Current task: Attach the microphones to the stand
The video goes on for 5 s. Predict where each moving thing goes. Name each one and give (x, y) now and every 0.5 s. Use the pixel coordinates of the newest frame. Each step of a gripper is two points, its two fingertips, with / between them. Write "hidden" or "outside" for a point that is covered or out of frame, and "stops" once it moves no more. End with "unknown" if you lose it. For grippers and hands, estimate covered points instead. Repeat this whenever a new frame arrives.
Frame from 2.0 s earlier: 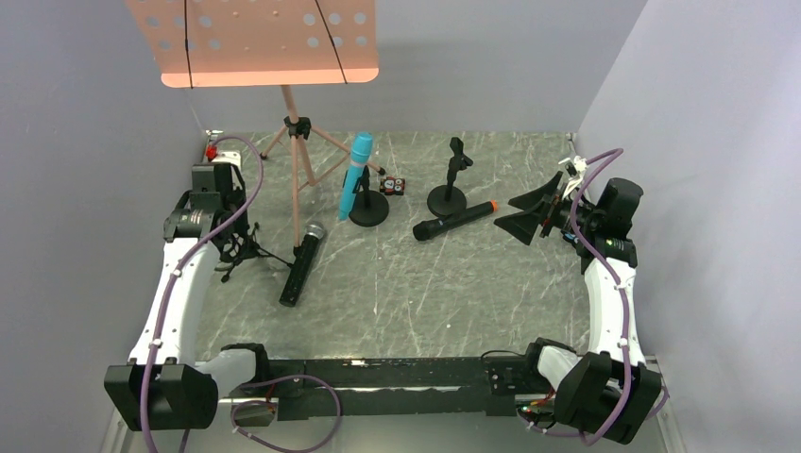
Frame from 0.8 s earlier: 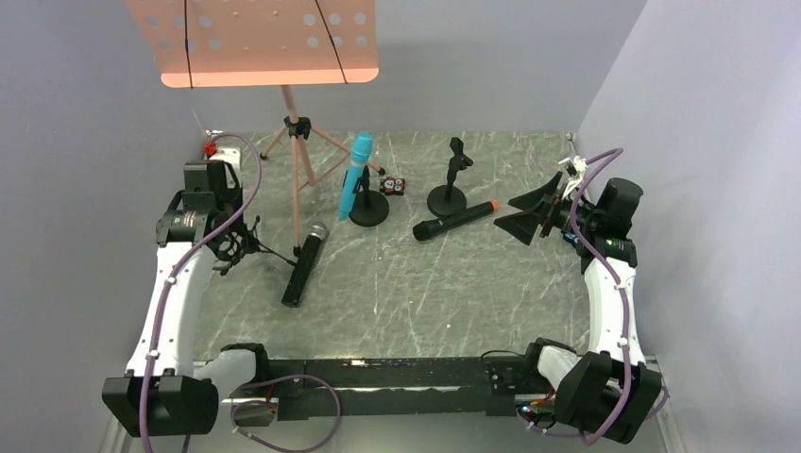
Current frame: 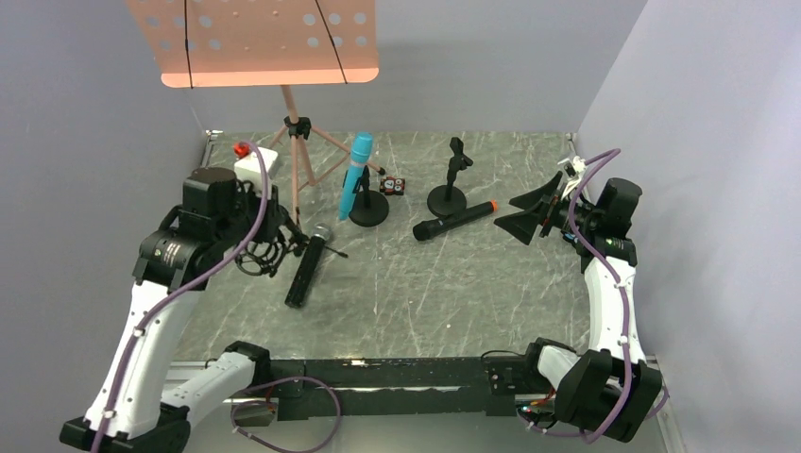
black tripod stand with shock mount: (283, 247) (321, 275) (395, 270) (405, 257) stops
black microphone with silver mesh head: (309, 267) (309, 267) (309, 267) (309, 267) (309, 267) (309, 267) (309, 267) (310, 268) (312, 267) (307, 247) (395, 201)
robot's left gripper: (275, 215)/(283, 218) (319, 243)/(325, 247) (405, 245)/(409, 250) (419, 228)/(433, 249) (366, 203)/(396, 232) (292, 259)/(328, 264) (288, 275)/(322, 276) (297, 276)/(319, 277) (305, 277)/(319, 276) (309, 259)/(320, 261) (388, 224)/(395, 234)
robot's right gripper: (496, 219)/(510, 200) (495, 220)/(510, 202) (495, 220)/(509, 203) (495, 221)/(509, 203) (495, 220)/(510, 203) (495, 220)/(510, 203) (495, 220)/(510, 203) (495, 220)/(510, 203) (495, 220)/(510, 203) (499, 218)/(515, 193) (454, 254)/(452, 216)

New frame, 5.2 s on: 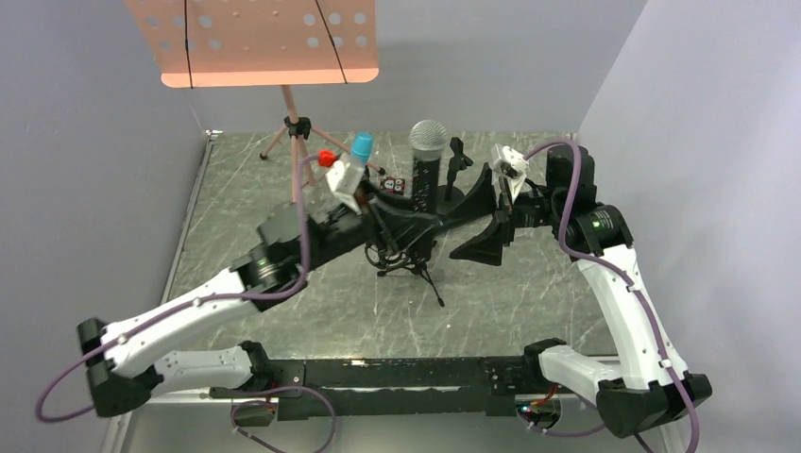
black microphone with silver mesh head: (425, 186) (458, 178) (463, 179) (461, 186) (460, 190) (459, 191) (450, 195) (393, 213) (377, 202) (384, 203) (383, 209)
robot's left gripper: (428, 204)/(436, 215) (462, 194)/(472, 203) (471, 194)/(480, 202) (452, 186)/(472, 207) (451, 168)/(460, 198) (466, 177)/(475, 195) (471, 181)/(475, 192) (386, 197)/(394, 211) (381, 189)/(393, 201) (387, 184)/(399, 195) (386, 193)/(397, 204)
robot's right gripper: (450, 253)/(447, 215) (447, 249)/(445, 221) (449, 235)/(446, 220) (450, 242)/(447, 230) (450, 249)/(448, 237) (450, 250)/(447, 238) (450, 256)/(446, 234) (475, 245)/(485, 215) (478, 254)/(491, 224) stops

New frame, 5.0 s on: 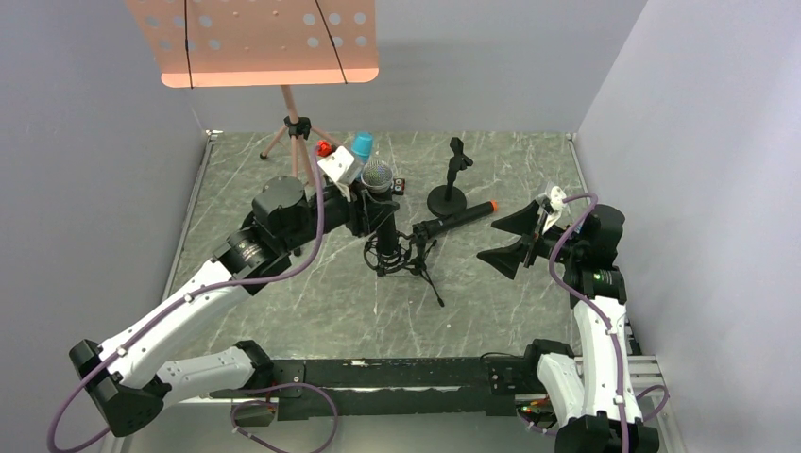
black microphone with silver mesh head: (383, 209) (384, 210) (384, 217) (382, 231) (385, 241) stops
robot's left gripper: (386, 192)/(398, 203) (392, 192)/(403, 204) (387, 200)/(398, 213) (388, 216)/(398, 228) (390, 228)/(399, 239) (367, 224)/(393, 247) (330, 261)/(356, 277) (323, 279)/(348, 288) stops
robot's right gripper: (478, 252)/(492, 223) (478, 252)/(492, 223) (478, 252)/(492, 223) (478, 252)/(492, 223) (478, 252)/(492, 223) (478, 254)/(491, 224) (452, 298)/(447, 262) (424, 276)/(424, 243) (413, 270)/(417, 242) (409, 268)/(412, 248) (410, 262)/(411, 254)

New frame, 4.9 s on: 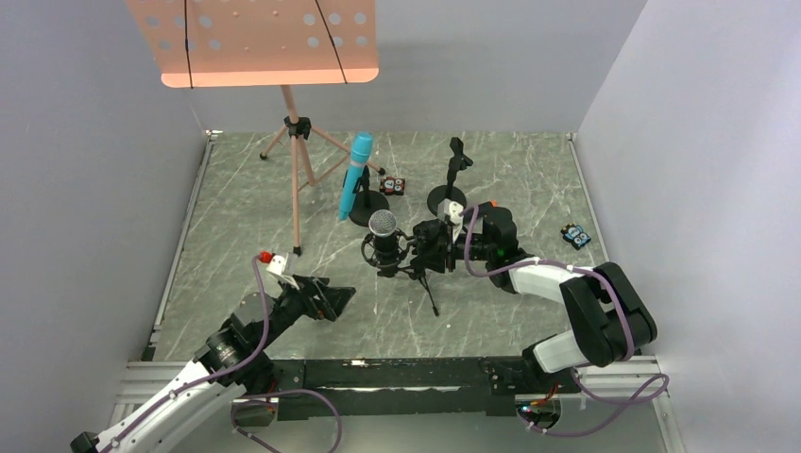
black tripod stand with shock mount: (407, 259) (424, 264) (486, 222) (525, 168) (526, 165) (526, 172) stops
black microphone with silver mesh head: (386, 243) (395, 255) (461, 200) (506, 138) (511, 135) (513, 145) stops
robot's right gripper: (409, 261)/(410, 253) (426, 262)/(427, 253) (485, 218)/(489, 211) (528, 160)/(534, 157) (521, 162)/(527, 160) (526, 172)/(532, 170) (521, 182)/(538, 173) (540, 196)/(567, 187) (536, 225)/(563, 210) (469, 221)/(490, 197) (447, 166)/(476, 151)

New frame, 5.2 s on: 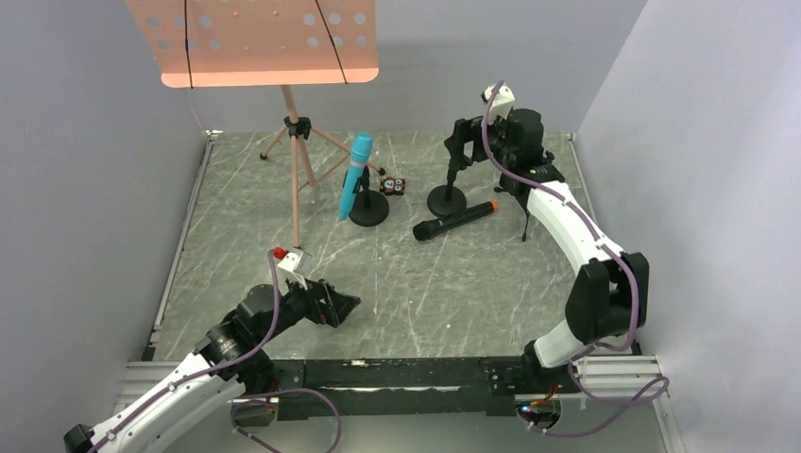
black round-base stand with clip: (451, 181) (451, 181) (451, 181) (441, 178) (435, 186) (447, 238) (462, 284) stops
robot's left gripper: (333, 288)/(358, 298) (331, 284)/(355, 296) (330, 286)/(354, 298) (329, 287)/(353, 299) (325, 288)/(350, 300) (328, 282)/(352, 299) (337, 282)/(360, 300) (356, 259)/(378, 285) (398, 220)/(414, 252) (426, 201)/(438, 228) (439, 203)/(454, 222)
robot's right gripper: (445, 142)/(476, 131) (443, 147)/(462, 141) (449, 149)/(455, 147) (438, 149)/(444, 146) (436, 147)/(442, 143) (449, 211)/(452, 204) (457, 255)/(460, 248) (460, 260)/(479, 227) (495, 207)/(515, 183) (494, 216)/(513, 196) (495, 214)/(515, 196)

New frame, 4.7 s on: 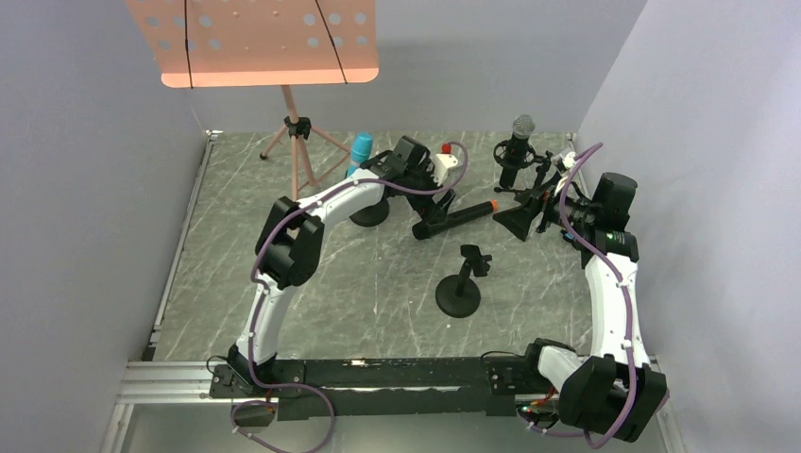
black microphone with orange end: (454, 220) (454, 220) (452, 221) (426, 229) (396, 262) (389, 291) (393, 296) (393, 285) (402, 237) stops
robot's left gripper: (431, 200)/(445, 222) (439, 213)/(454, 228) (438, 224)/(445, 232) (412, 231)/(420, 241) (379, 266)/(388, 276) (372, 301)/(379, 308) (383, 302)/(389, 308) (365, 278)/(382, 294) (352, 263)/(364, 285) (384, 221)/(402, 247) (394, 208)/(409, 222)
robot's right gripper: (494, 214)/(515, 196) (495, 214)/(515, 196) (494, 213)/(515, 197) (494, 215)/(513, 197) (479, 240)/(489, 203) (428, 298)/(408, 256) (414, 305)/(404, 289) (415, 303)/(407, 287) (412, 260)/(410, 245) stops

